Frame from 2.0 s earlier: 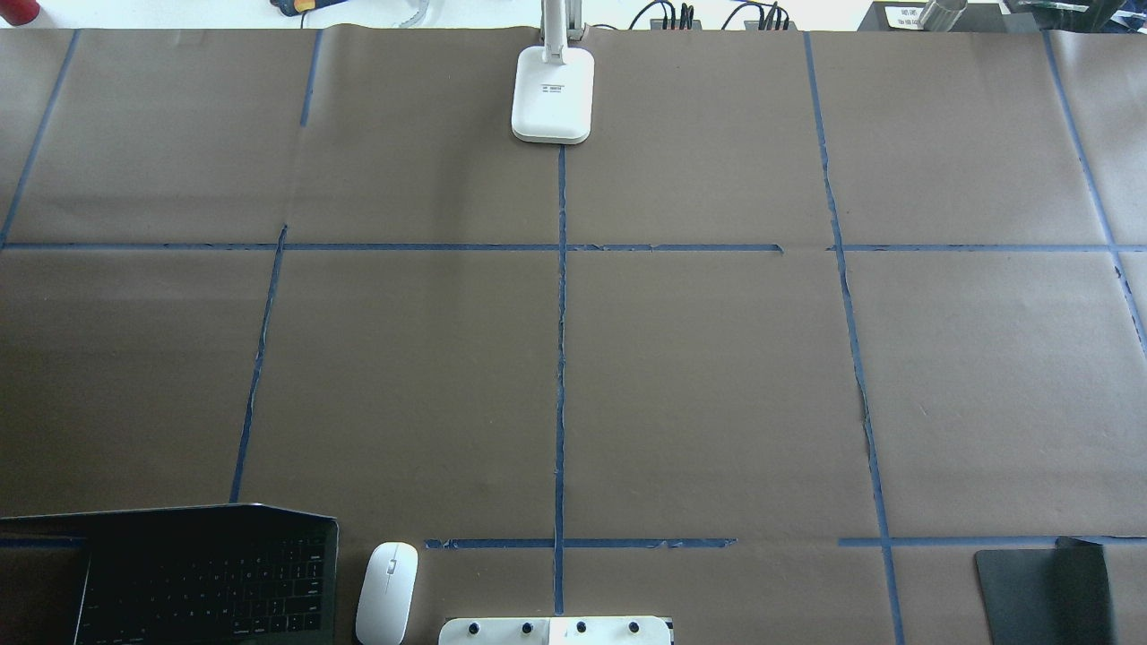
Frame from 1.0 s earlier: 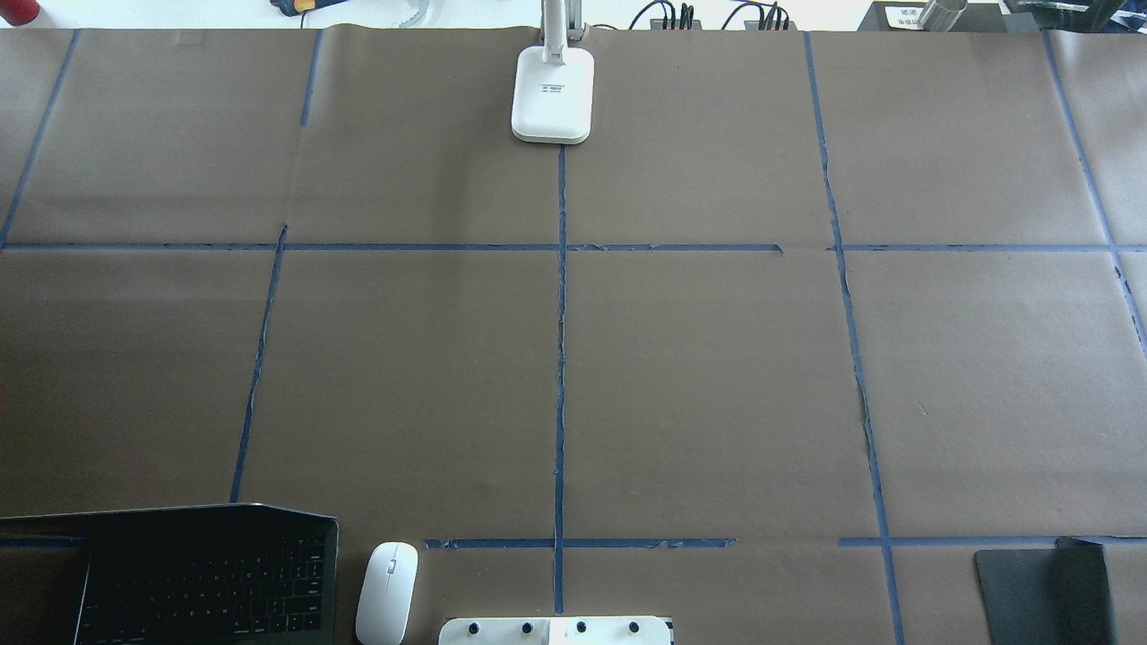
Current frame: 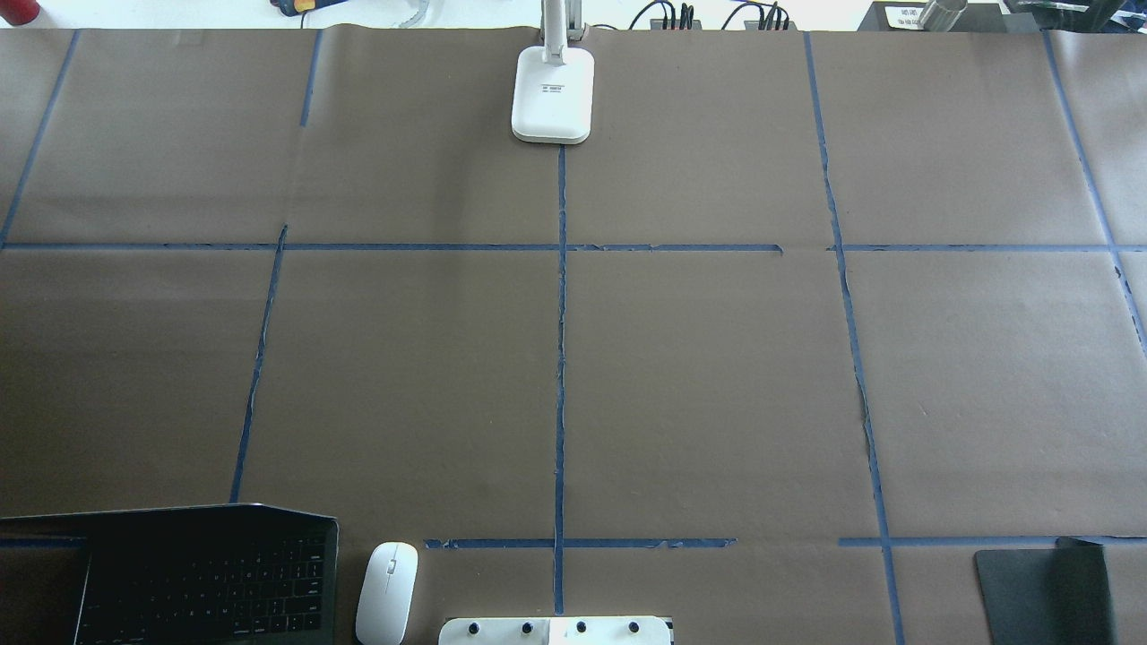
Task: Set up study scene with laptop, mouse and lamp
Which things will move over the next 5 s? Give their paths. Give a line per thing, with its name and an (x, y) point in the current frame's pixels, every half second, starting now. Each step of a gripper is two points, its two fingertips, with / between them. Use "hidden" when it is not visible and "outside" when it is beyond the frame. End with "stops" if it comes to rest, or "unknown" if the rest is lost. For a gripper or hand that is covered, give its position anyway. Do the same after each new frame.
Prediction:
open gray laptop: (183, 593) (183, 593) (183, 593) (183, 593) (183, 593) (183, 593) (185, 591) (189, 567) (194, 543) (222, 482) (251, 422)
robot's left gripper: outside outside outside/(10, 308) (76, 351)/(73, 434) (103, 425)/(82, 511) (114, 463)/(91, 544) (124, 485)/(111, 532) (120, 490)/(119, 495) (117, 439)/(116, 443) (127, 383)/(126, 387) (196, 315)/(195, 319)

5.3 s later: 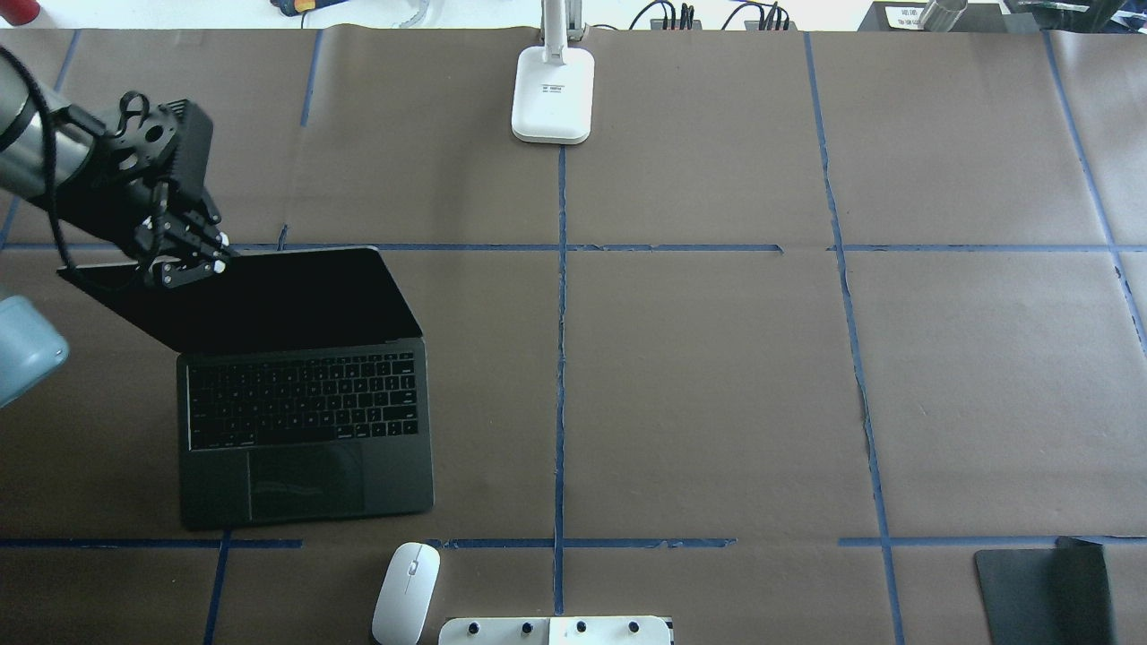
open gray laptop: (271, 382) (351, 318) (431, 254) (486, 210) (494, 206) stops
robot's left gripper: (260, 253)/(259, 257) (353, 170)/(352, 174) (431, 122)/(431, 126) (492, 101)/(492, 106) (511, 100)/(510, 117) (504, 91)/(504, 125) (421, 127)/(420, 176) (315, 160)/(314, 235) (197, 196)/(219, 268) (104, 257)/(154, 312) (88, 267)/(142, 321)

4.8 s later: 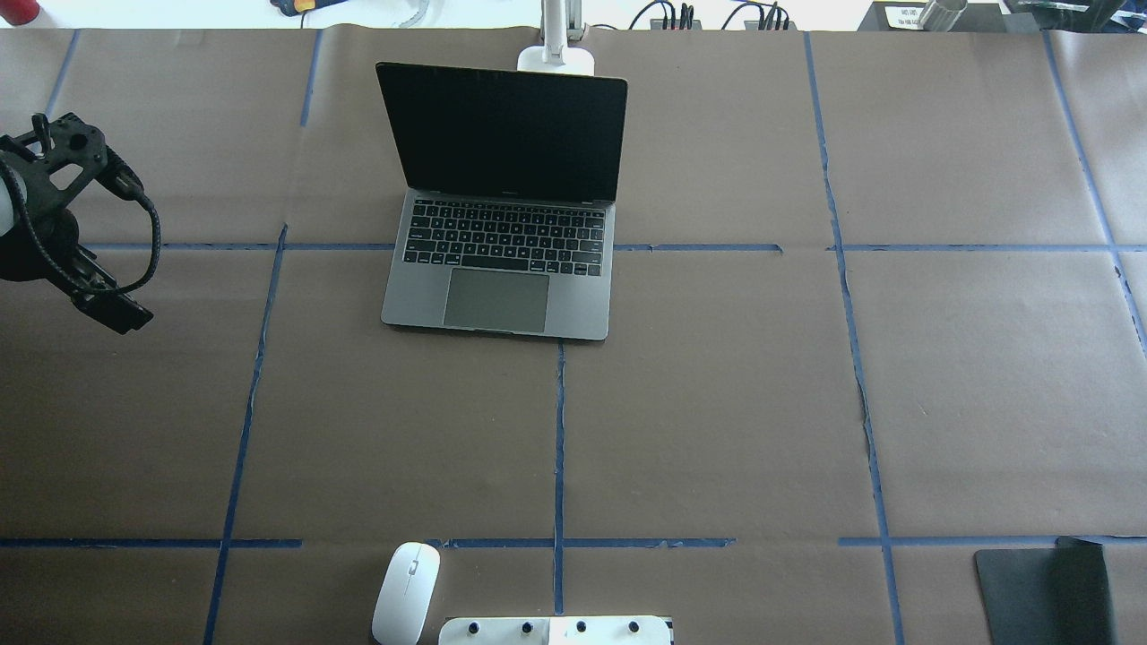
dark gray mouse pad: (1045, 600) (1045, 600) (1045, 600) (1045, 600) (1042, 602) (1038, 606) (1019, 586) (986, 547) (923, 480) (825, 398) (745, 318)
robot's right gripper: outside outside (1122, 509)/outside (1071, 537)/(1133, 543) (1070, 556)/(1113, 560) (1083, 564)/(1096, 565) (1080, 556)/(1080, 556) (1035, 491)/(1036, 491) (962, 420)/(963, 420) (854, 340)/(854, 340) (766, 261)/(767, 262)

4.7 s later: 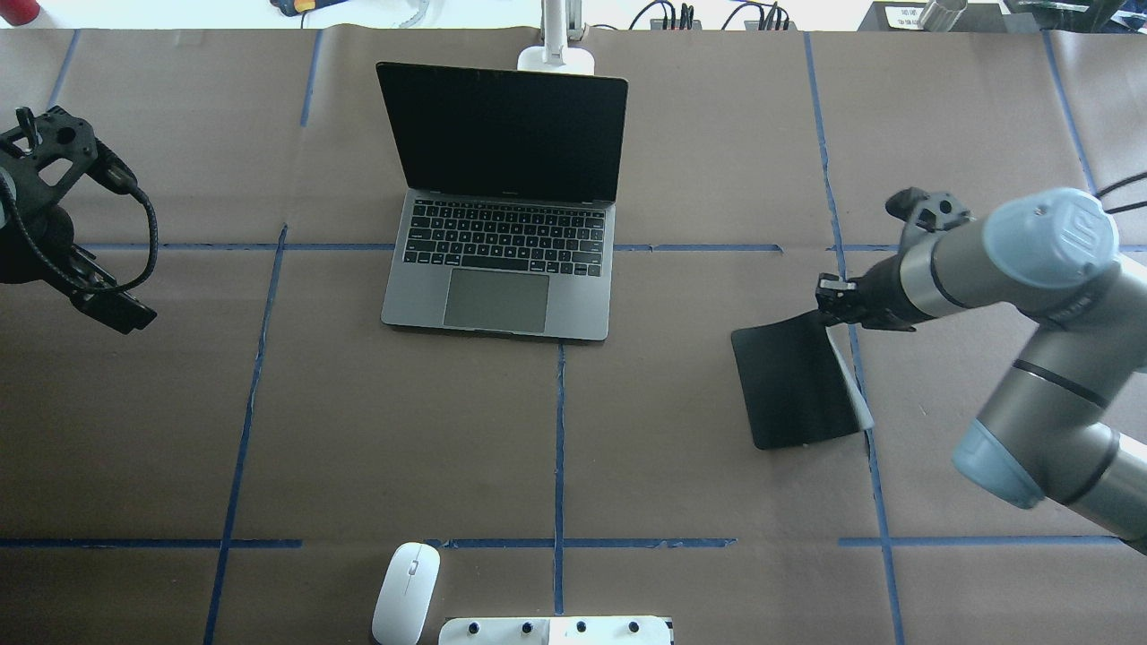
dark gray mouse pad: (799, 380) (719, 287) (706, 265) (713, 256) stops
robot's left gripper: (89, 267)/(146, 320) (92, 270)/(150, 322) (98, 272)/(156, 322) (102, 273)/(161, 322) (103, 273)/(163, 321) (116, 288)/(185, 327) (183, 354)/(257, 382) (251, 459)/(329, 482) (289, 554)/(367, 575) (340, 594)/(414, 616) (371, 596)/(442, 617)
robot's right gripper: (823, 316)/(824, 316) (748, 238)/(749, 238) (730, 204)/(730, 204) (744, 203)/(747, 205) (729, 192)/(764, 215) (760, 178)/(817, 208) (831, 200)/(895, 219) (965, 266)/(1037, 262) outside outside outside

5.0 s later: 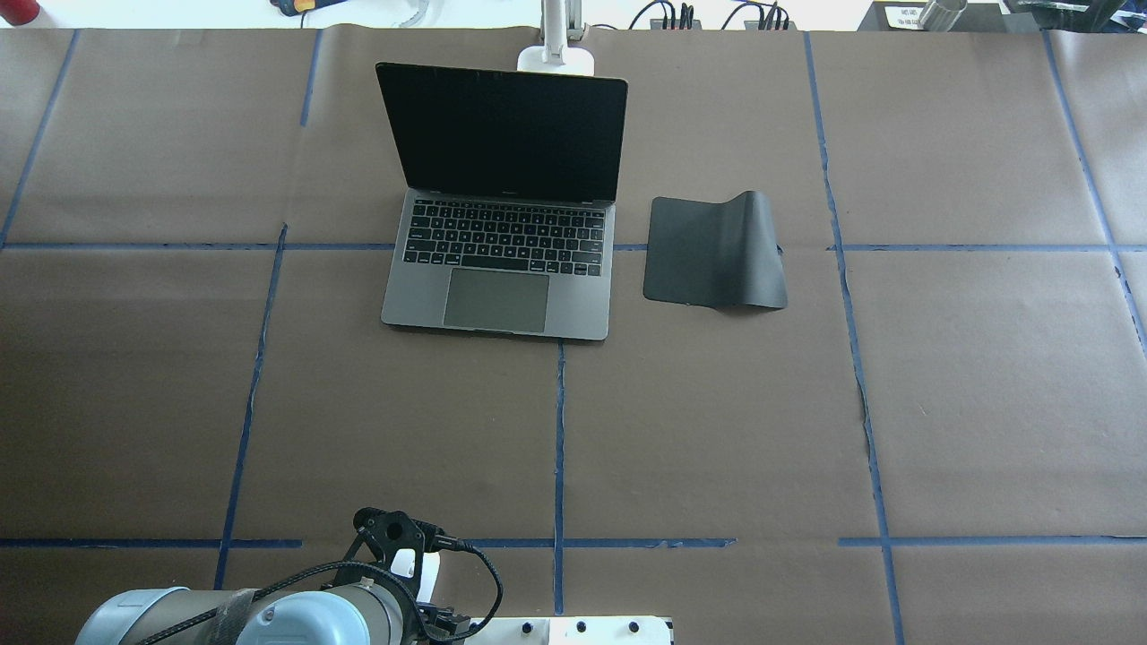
white computer mouse: (405, 595) (405, 595) (407, 592) (413, 565) (433, 510) (464, 460) (554, 380) (630, 321) (697, 275) (717, 263) (720, 274)
robot's left gripper: (371, 596)/(442, 617) (370, 595)/(439, 616) (378, 595)/(430, 610) (384, 570)/(430, 583) (393, 514)/(440, 527) (451, 452)/(497, 463) (523, 393)/(569, 401) (608, 326)/(653, 331) (676, 281)/(719, 283) (688, 271)/(730, 271) (692, 285)/(733, 285)

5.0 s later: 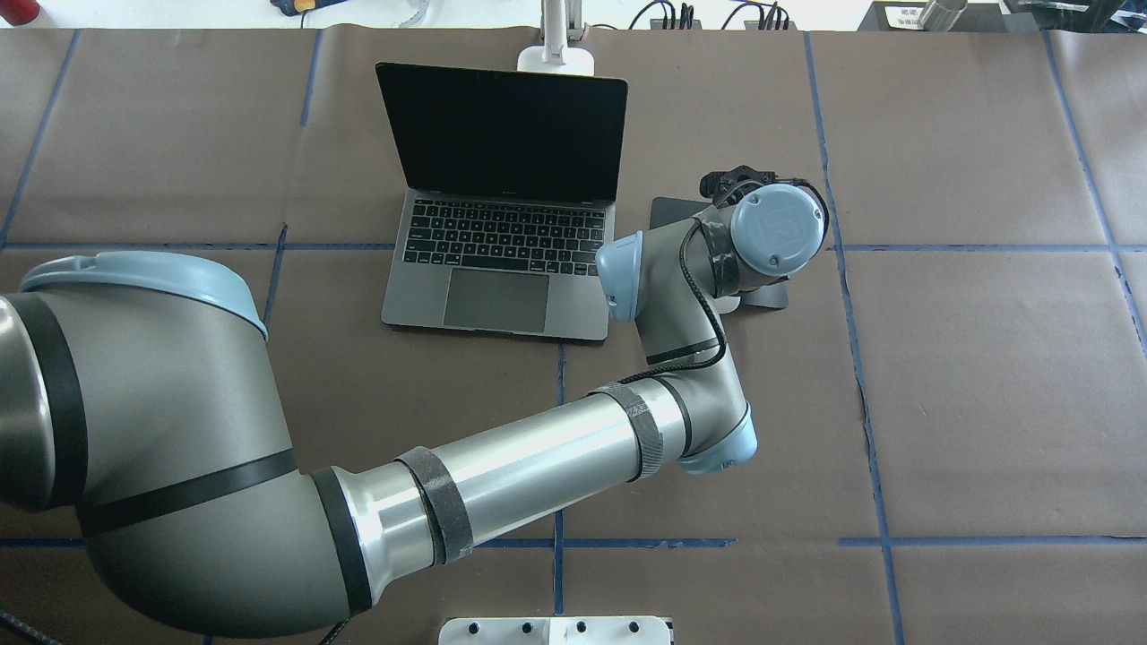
robot's left gripper: (692, 285)/(733, 285) (703, 301)/(751, 303) (708, 298)/(772, 301) (716, 285)/(783, 291) (686, 279)/(754, 287) (565, 293)/(632, 311) (414, 292)/(478, 317) (234, 242)/(293, 278) (4, 237)/(70, 268) outside outside

